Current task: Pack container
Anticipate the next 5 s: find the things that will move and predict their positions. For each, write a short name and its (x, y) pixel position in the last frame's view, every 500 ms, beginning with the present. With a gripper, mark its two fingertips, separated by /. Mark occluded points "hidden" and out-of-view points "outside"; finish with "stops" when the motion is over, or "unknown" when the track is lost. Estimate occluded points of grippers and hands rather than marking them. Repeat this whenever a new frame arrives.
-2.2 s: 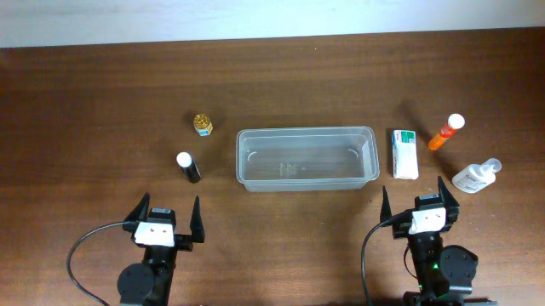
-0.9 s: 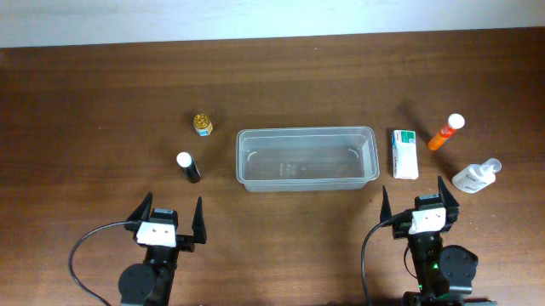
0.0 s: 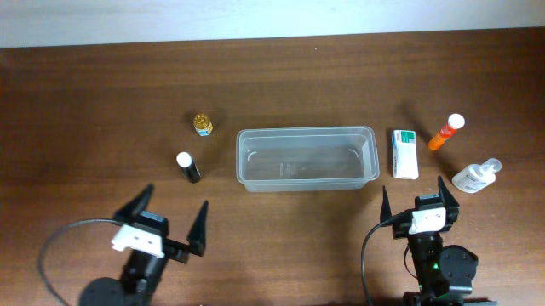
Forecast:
dark bottle with white cap: (188, 167) (188, 167) (188, 167) (188, 167) (188, 167) (188, 167) (188, 167) (189, 167) (190, 150) (208, 132) (240, 133)
robot's left gripper: (151, 182)/(202, 198) (143, 145)/(195, 155) (165, 141)/(211, 145) (156, 153)/(200, 143) (165, 165)/(205, 155) (171, 170)/(207, 161) (180, 170)/(202, 165) (186, 169)/(197, 166) (184, 162)/(194, 160) (199, 123)/(211, 121) (237, 131)/(250, 131)

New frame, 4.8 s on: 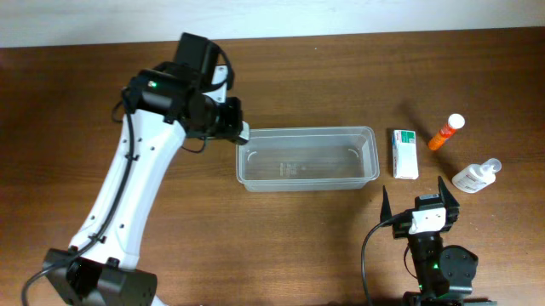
dark bottle with white cap: (232, 130) (253, 139) (253, 141) (255, 150) (257, 152) (258, 153) (257, 155) stops
robot's left gripper: (228, 128)/(241, 127) (248, 136)/(261, 137) (249, 140)/(262, 140) (252, 148)/(264, 148) (254, 150)/(266, 150) (255, 153)/(267, 153) (255, 152)/(267, 152) (256, 154)/(267, 154) (250, 157)/(270, 157) (247, 151)/(270, 150) (217, 103)/(248, 99)

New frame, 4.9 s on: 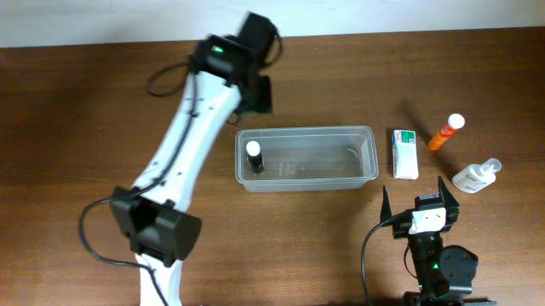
robot's left gripper: (235, 108)/(261, 106) (177, 99)/(221, 94) (177, 118)/(216, 111) (183, 122)/(220, 115) (188, 131)/(222, 123) (193, 131)/(208, 127) (187, 124)/(203, 121) (231, 115)/(250, 115) (272, 140)/(290, 142) (280, 146)/(298, 148) (284, 155)/(301, 156)

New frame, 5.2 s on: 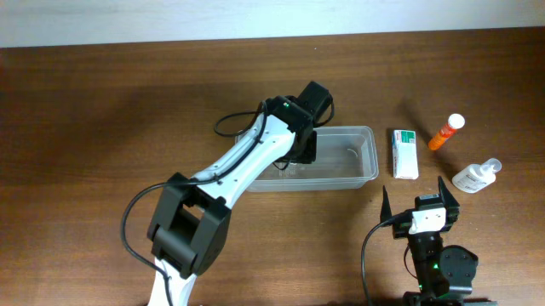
robot's left gripper: (286, 155)/(302, 156) (285, 155)/(301, 156) (285, 155)/(300, 156) (284, 160)/(299, 161) (284, 160)/(299, 161) (281, 160)/(301, 161) (278, 161)/(299, 162) (247, 89)/(293, 89) (138, 75)/(185, 62) (131, 76)/(177, 62) (131, 76)/(177, 62)

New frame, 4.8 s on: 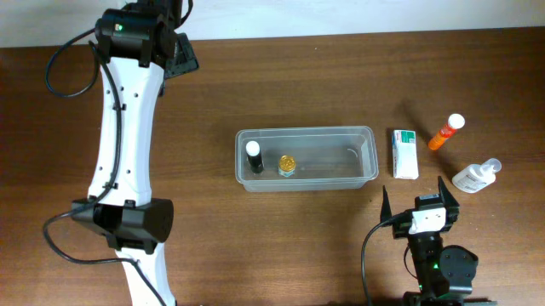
orange tube with white cap: (446, 132) (446, 132) (446, 132) (446, 132) (446, 132) (446, 132) (446, 132) (446, 132) (447, 133) (449, 130) (458, 112)
robot's right gripper: (386, 188)/(433, 180) (368, 196)/(411, 178) (381, 183)/(428, 167) (415, 123)/(464, 128) (431, 95)/(482, 102) (443, 118)/(483, 125) (443, 121)/(478, 125) (438, 122)/(470, 126) (441, 127)/(462, 130) (446, 129)/(457, 131) (460, 110)/(471, 111)

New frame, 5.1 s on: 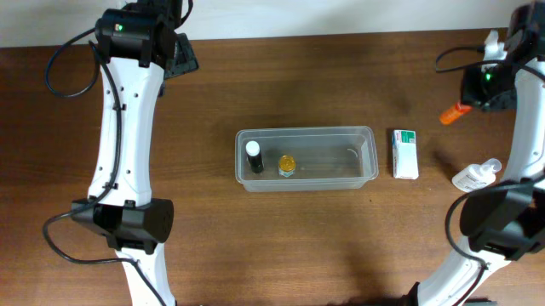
orange tube with white cap: (460, 108) (384, 92) (305, 118) (285, 125) (275, 133) (272, 138) (274, 138) (277, 139) stops
robot's right gripper: (462, 102)/(473, 104) (369, 75)/(381, 73) (300, 105)/(311, 101) (280, 117)/(290, 113) (271, 124)/(281, 120) (265, 132)/(274, 127) (267, 130)/(276, 125) (267, 132)/(276, 127) (263, 136)/(281, 124) (284, 103)/(313, 92) (449, 116)/(489, 132)

